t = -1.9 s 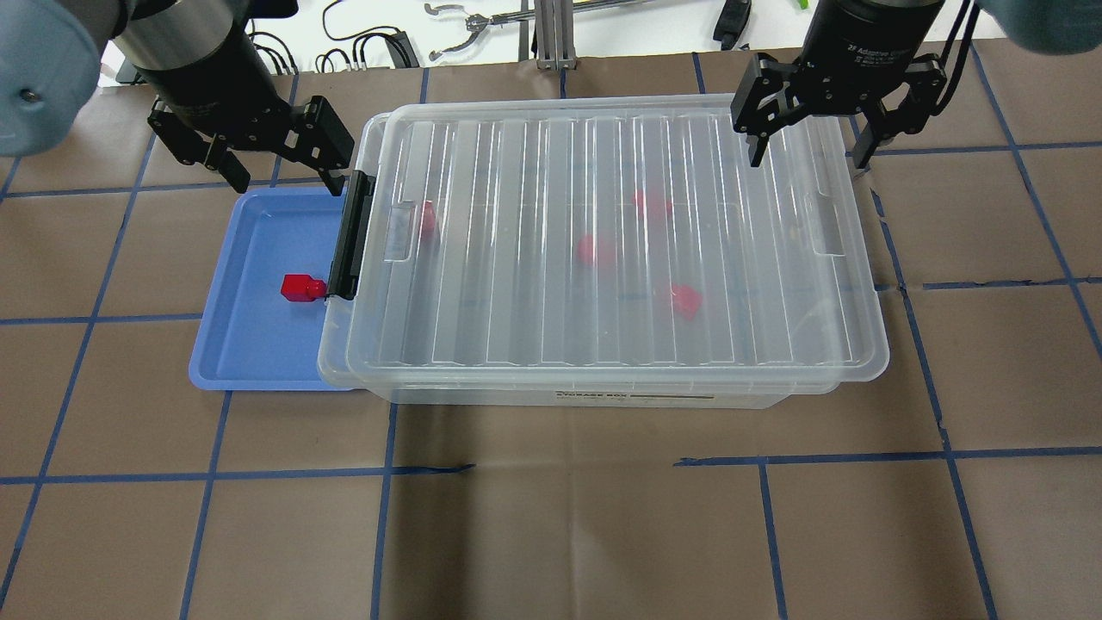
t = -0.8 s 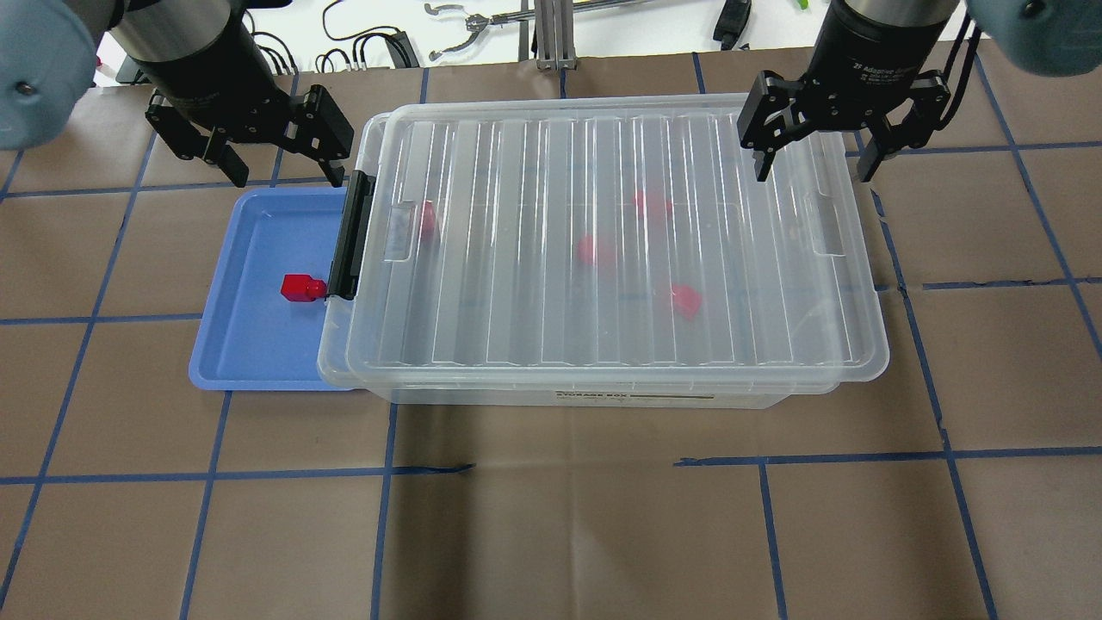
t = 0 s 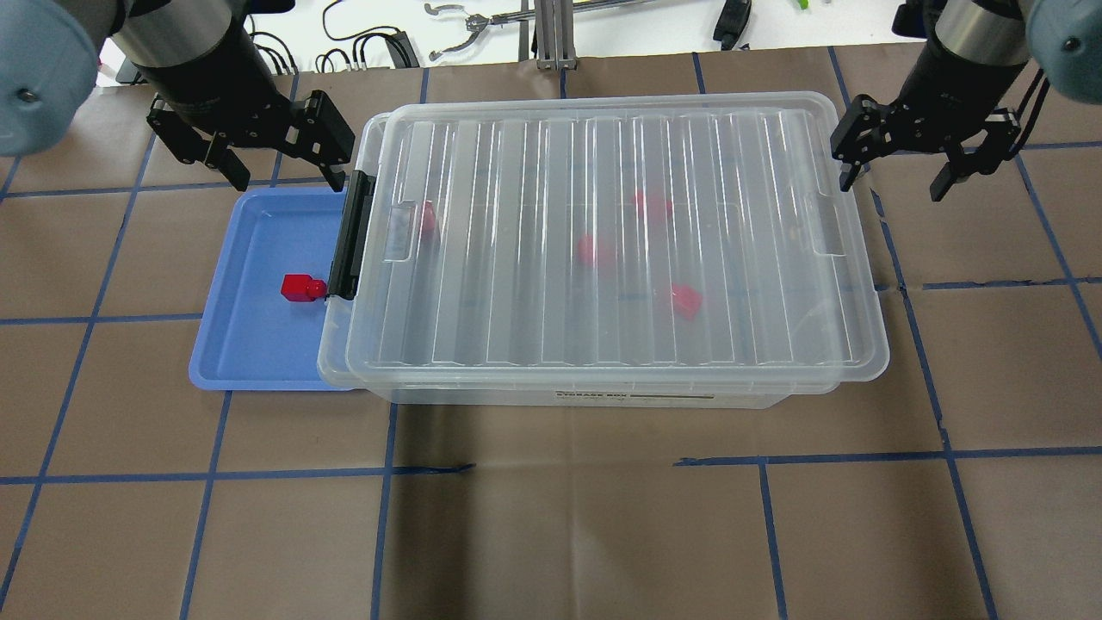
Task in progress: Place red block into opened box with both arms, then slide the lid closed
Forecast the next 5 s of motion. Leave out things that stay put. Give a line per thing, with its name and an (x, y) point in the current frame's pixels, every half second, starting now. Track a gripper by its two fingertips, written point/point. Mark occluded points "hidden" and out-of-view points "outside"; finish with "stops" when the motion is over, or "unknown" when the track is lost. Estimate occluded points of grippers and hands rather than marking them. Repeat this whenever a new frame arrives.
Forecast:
clear plastic lid: (615, 239) (615, 239) (615, 239) (633, 240) (670, 240) (707, 240) (740, 241) (773, 243) stops
robot's left gripper: (250, 184)/(337, 184) (249, 187)/(337, 187) (250, 189)/(338, 189) (249, 188)/(337, 189) (250, 187)/(336, 194) (245, 176)/(318, 204) (211, 170)/(263, 214) (219, 199)/(256, 245) (231, 220)/(253, 273) (252, 245)/(253, 302) (279, 253)/(271, 307)
robot's right gripper: (844, 185)/(928, 194) (841, 235)/(917, 243) (840, 244)/(915, 247) (858, 240)/(933, 235) (901, 237)/(978, 236) (932, 238)/(1011, 238) (968, 240)/(1048, 238) (1006, 242)/(1086, 239) (1021, 233)/outside (965, 184)/(1058, 186) (831, 152)/(928, 155)

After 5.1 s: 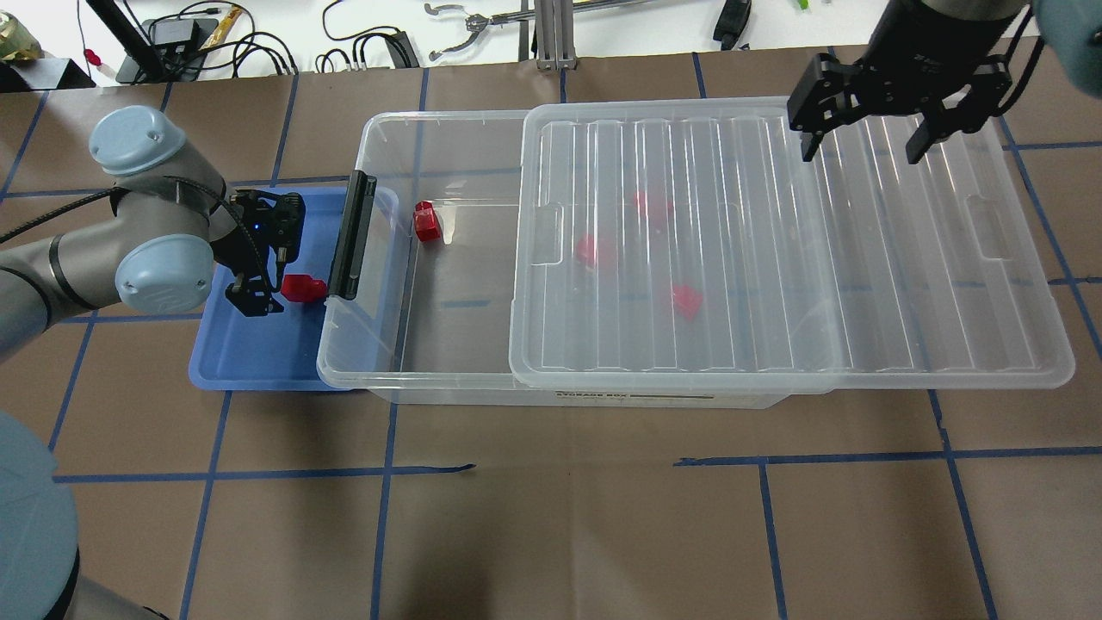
red block: (303, 288) (303, 288) (300, 278) (299, 245) (333, 220) (422, 230) (449, 270) (456, 292) stops
robot's left gripper: (285, 255)/(277, 309) (303, 268)/(295, 316) (297, 268)/(293, 288) (285, 231)/(281, 253) (325, 207)/(323, 231) (419, 219)/(421, 241) (444, 260)/(445, 280) (450, 279)/(452, 300) (445, 247)/(449, 299) (422, 216)/(430, 273) (387, 184)/(416, 240)
robot's right gripper: (812, 153)/(909, 156) (769, 159)/(866, 161) (755, 160)/(851, 160) (754, 161)/(849, 160) (753, 161)/(849, 160) (753, 162)/(849, 161) (753, 162)/(849, 161) (754, 162)/(850, 162) (755, 162)/(850, 162) (758, 162)/(853, 161) (828, 151)/(924, 149)

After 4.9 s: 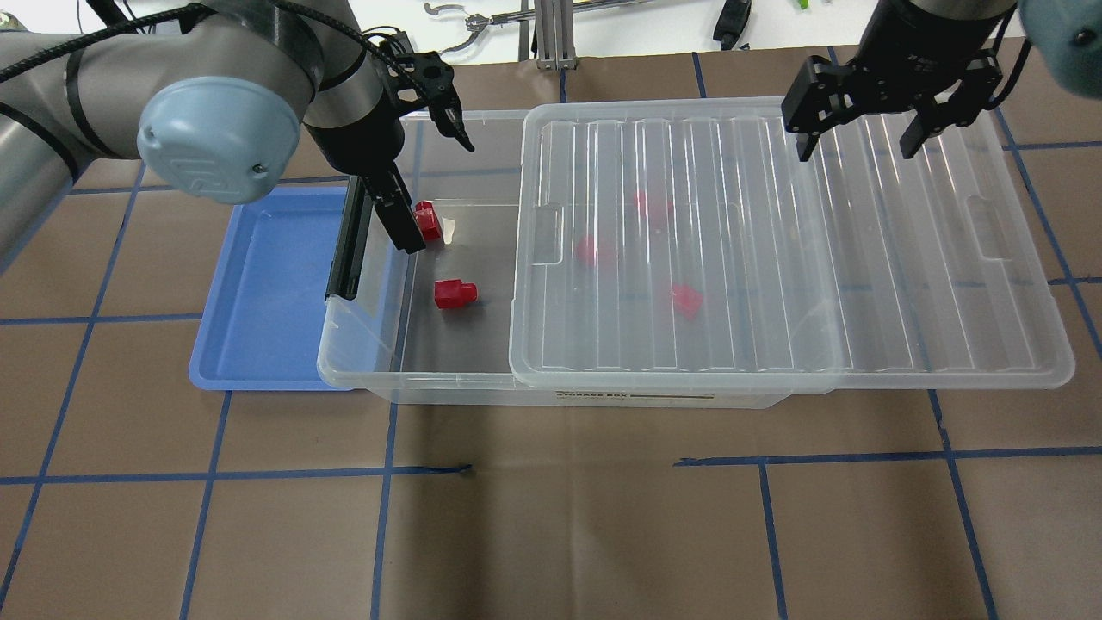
clear plastic lid: (780, 243) (780, 243) (780, 243) (780, 243) (780, 243) (780, 243) (764, 242) (731, 243) (698, 244) (671, 243) (646, 241)
robot's left gripper: (393, 189)/(416, 246) (347, 165)/(401, 211) (285, 157)/(359, 185) (260, 166)/(343, 177) (257, 170)/(341, 178) (256, 175)/(342, 177) stops
robot's right gripper: (808, 153)/(903, 151) (949, 153)/(1044, 155) (1073, 178)/outside (1099, 206)/outside (1069, 234)/outside (1044, 243)/outside (1017, 240)/(1097, 241) (986, 248)/(1064, 249) (954, 248)/(1030, 247) (927, 245)/(1001, 242) (900, 242)/(973, 239)

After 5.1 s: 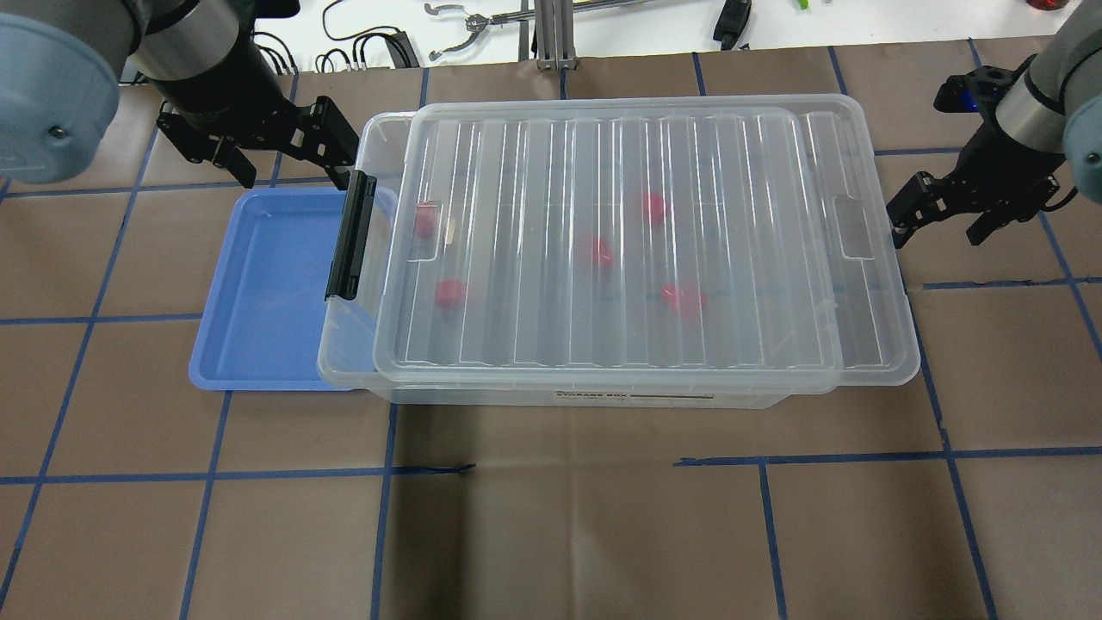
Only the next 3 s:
clear plastic lid: (642, 241) (622, 241) (609, 241) (596, 241) stops
robot's right gripper: (897, 242)/(969, 239) (876, 241)/(946, 238) (852, 243)/(921, 240) (861, 211)/(933, 207) (842, 162)/(924, 159) (756, 139)/(850, 139) (752, 146)/(847, 146)

